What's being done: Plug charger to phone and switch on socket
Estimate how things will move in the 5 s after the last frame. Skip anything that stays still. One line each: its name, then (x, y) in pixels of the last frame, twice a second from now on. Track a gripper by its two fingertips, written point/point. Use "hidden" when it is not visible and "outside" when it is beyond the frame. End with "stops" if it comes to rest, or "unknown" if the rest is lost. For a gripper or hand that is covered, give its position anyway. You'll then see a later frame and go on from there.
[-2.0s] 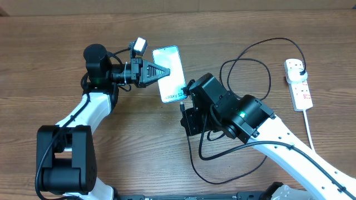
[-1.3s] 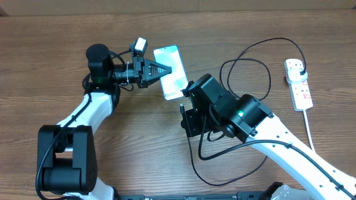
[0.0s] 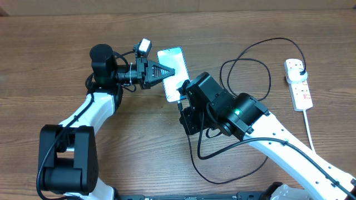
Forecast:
Galaxy smartphone: (174, 74) (173, 76) (173, 76) (173, 76) (175, 77) (175, 76) (172, 72) (174, 71) (181, 79) (191, 84) (187, 113)
black charger cable plug: (180, 106) (181, 107) (180, 107) (180, 106) (181, 107) (181, 106) (179, 102) (180, 102) (184, 110) (196, 114) (190, 140)
robot's left gripper: (174, 72)/(174, 72) (174, 74)/(174, 74) (174, 73)/(174, 73) (173, 73)/(173, 73) (175, 76)/(175, 76) (176, 76)/(176, 76) (173, 72)/(173, 72) (177, 70)/(177, 70) (181, 77)/(181, 77) (201, 81)/(201, 81) (190, 114)/(190, 114)
robot's right gripper: (183, 120)/(183, 120) (184, 121)/(184, 121) (182, 119)/(182, 119) (180, 110)/(183, 108) (178, 112)/(187, 109) (181, 116)/(184, 115) (180, 108)/(180, 108) (177, 103)/(183, 101) (185, 116)/(210, 106) (248, 144)/(279, 137) (258, 126)/(293, 126)

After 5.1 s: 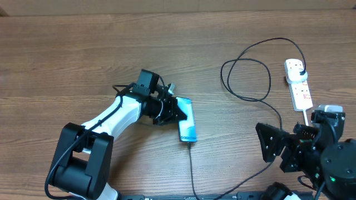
Galaxy smartphone: (186, 119) (171, 113) (161, 108) (163, 110) (164, 111) stops
black charger cable plug: (189, 145) (176, 137) (166, 132) (167, 134) stops
robot's left gripper: (185, 118)/(185, 118) (169, 111)/(170, 110) (156, 107)/(160, 106) (162, 112)/(166, 110) (159, 112)/(165, 109) (154, 112)/(165, 109) (152, 110)/(168, 105) (147, 107)/(165, 103) (144, 108)/(163, 104) (120, 100)/(146, 99) (78, 110)/(116, 111)
robot's right gripper: (258, 125)/(293, 125) (244, 115)/(278, 116) (237, 116)/(270, 115) (225, 94)/(257, 96) (207, 91)/(240, 92) (216, 96)/(247, 102) (216, 94)/(247, 102) (262, 96)/(264, 97) (306, 92)/(306, 92) (313, 92)/(313, 92) (312, 86)/(312, 86)

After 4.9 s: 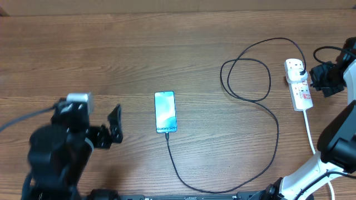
robot's left gripper: (82, 106)/(118, 107) (78, 120)/(115, 121) (76, 153)/(114, 154) (75, 161)/(113, 162) (73, 166)/(111, 167) (65, 180)/(105, 177) (63, 179)/(104, 176) (71, 125)/(108, 124) (91, 113)/(123, 115) (96, 116)/(126, 117) (96, 116)/(126, 117)
robot's right gripper: (314, 85)/(314, 85) (308, 84)/(308, 84) (308, 82)/(308, 82) (306, 83)/(306, 83) (302, 79)/(302, 79) outside outside outside outside outside outside

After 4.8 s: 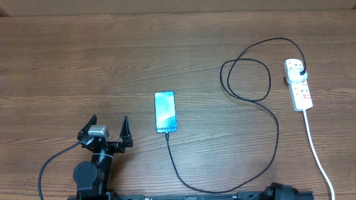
robot's right gripper: outside outside outside outside outside (303, 107)/(311, 118) (278, 106)/(287, 116) (278, 106)/(289, 117) (276, 107)/(291, 117) (260, 111)/(288, 112) (259, 111)/(289, 111)

